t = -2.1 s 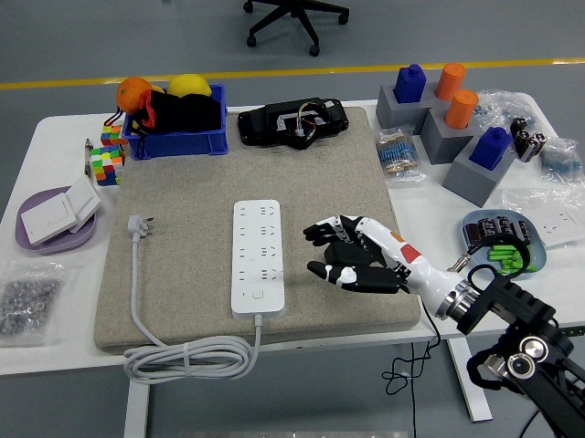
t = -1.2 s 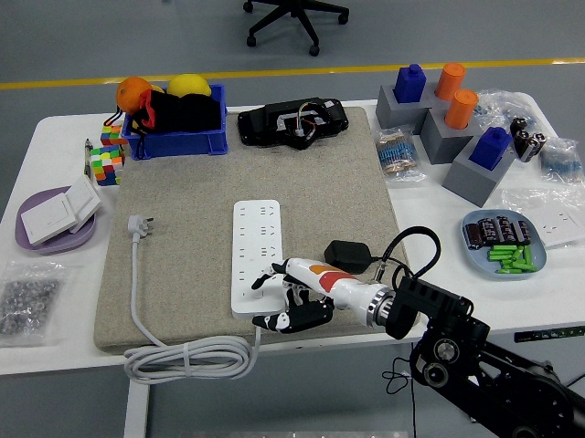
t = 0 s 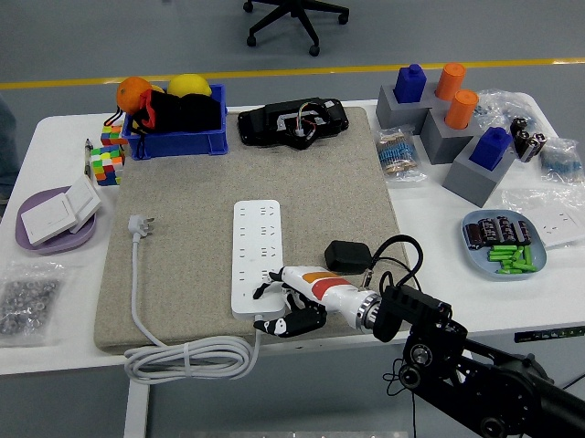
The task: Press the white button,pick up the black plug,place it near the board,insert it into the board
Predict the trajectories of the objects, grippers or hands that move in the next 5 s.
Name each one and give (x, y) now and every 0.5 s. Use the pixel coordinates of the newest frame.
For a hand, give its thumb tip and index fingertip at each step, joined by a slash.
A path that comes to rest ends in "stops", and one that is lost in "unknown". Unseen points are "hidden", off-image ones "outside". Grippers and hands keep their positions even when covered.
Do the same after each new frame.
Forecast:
white and black robot hand: (255, 325)/(255, 297) (255, 324)/(255, 297) (259, 325)/(257, 297) (261, 322)/(260, 295) (262, 324)/(260, 297) (266, 323)/(261, 295) (263, 323)/(257, 294) (253, 306)/(249, 276) (272, 275)/(273, 240) (303, 267)/(307, 207) (328, 264)/(334, 224)
human hand on the left: outside outside outside (41, 153)/(19, 165) (18, 101)/(18, 109) (44, 70)/(43, 76) (56, 71)/(55, 79) (56, 69)/(55, 76) (57, 69)/(56, 76) (54, 69)/(53, 77) (45, 60)/(44, 67)
human hand on the right: outside (51, 7)/(57, 14) (112, 23)/(122, 30) (199, 11)/(204, 20) (218, 183)/(276, 192) (230, 221)/(283, 223) (230, 223)/(282, 224) (230, 223)/(282, 224) (230, 221)/(282, 221) (228, 216)/(282, 212) (228, 217)/(282, 211)

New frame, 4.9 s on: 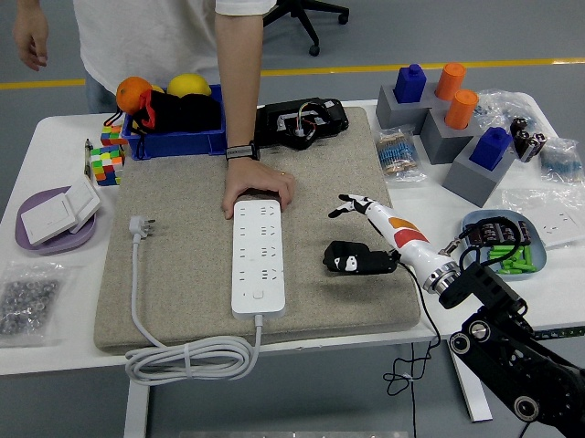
black plug adapter: (347, 256) (348, 258) (348, 262) (347, 261) (350, 262) (326, 249) (297, 257) (286, 265) (280, 265) (284, 266) (286, 267)
white and black robot hand: (324, 262)/(330, 215) (336, 270)/(345, 244) (341, 278)/(356, 250) (336, 279)/(348, 252) (345, 277)/(350, 251) (320, 267)/(326, 237) (293, 275)/(295, 245) (282, 283)/(282, 253) (278, 282)/(277, 253) (280, 283)/(280, 254) (282, 284)/(282, 255)
human hand on the left: (45, 59)/(44, 66) (46, 62)/(44, 69) (47, 65)/(45, 72) (47, 64)/(45, 72) (46, 64)/(44, 72) (46, 69)/(44, 77) (49, 110)/(32, 125) (58, 133)/(29, 140) stops

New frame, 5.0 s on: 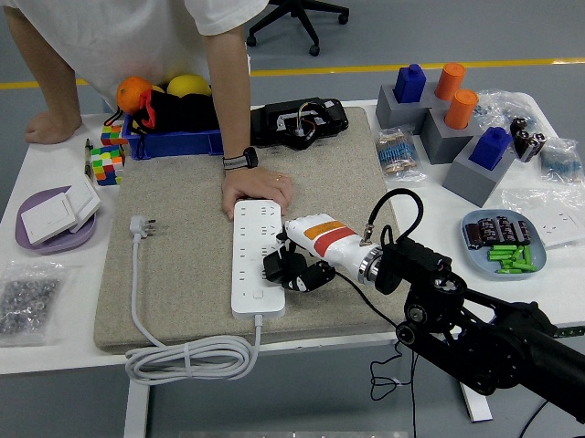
white and black robot hand: (282, 284)/(282, 255) (280, 284)/(280, 255) (280, 287)/(279, 257) (279, 290)/(277, 258) (280, 287)/(277, 255) (274, 271)/(261, 225) (272, 266)/(255, 218) (283, 277)/(266, 243) (290, 285)/(267, 259) (281, 289)/(260, 263) (268, 293)/(248, 268)

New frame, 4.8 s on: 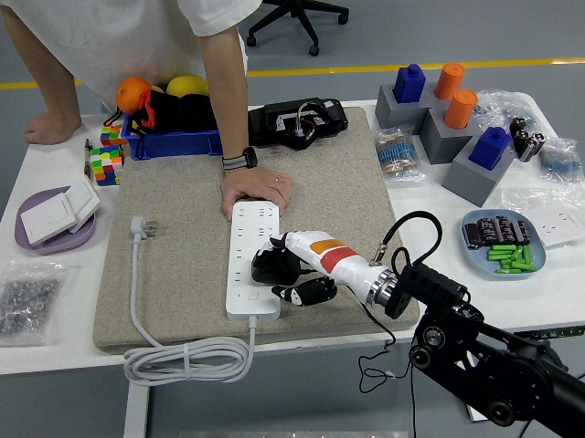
white and black robot hand: (272, 290)/(253, 265) (261, 297)/(241, 272) (256, 302)/(235, 279) (250, 297)/(228, 273) (260, 249)/(242, 222) (342, 209)/(337, 178) (423, 189)/(435, 151) (465, 169)/(485, 130) (473, 167)/(494, 128) (472, 171)/(493, 135) (472, 172)/(490, 138)
human hand on the left: (60, 137)/(29, 141) (60, 137)/(29, 141) (60, 137)/(29, 141) (60, 137)/(29, 141) (58, 133)/(29, 139) (49, 117)/(30, 135) outside outside outside outside outside
human hand on the right: (229, 220)/(282, 214) (229, 220)/(282, 214) (229, 220)/(282, 214) (229, 220)/(282, 214) (229, 215)/(283, 213) (205, 172)/(252, 177) (65, 46)/(74, 43) outside outside outside outside

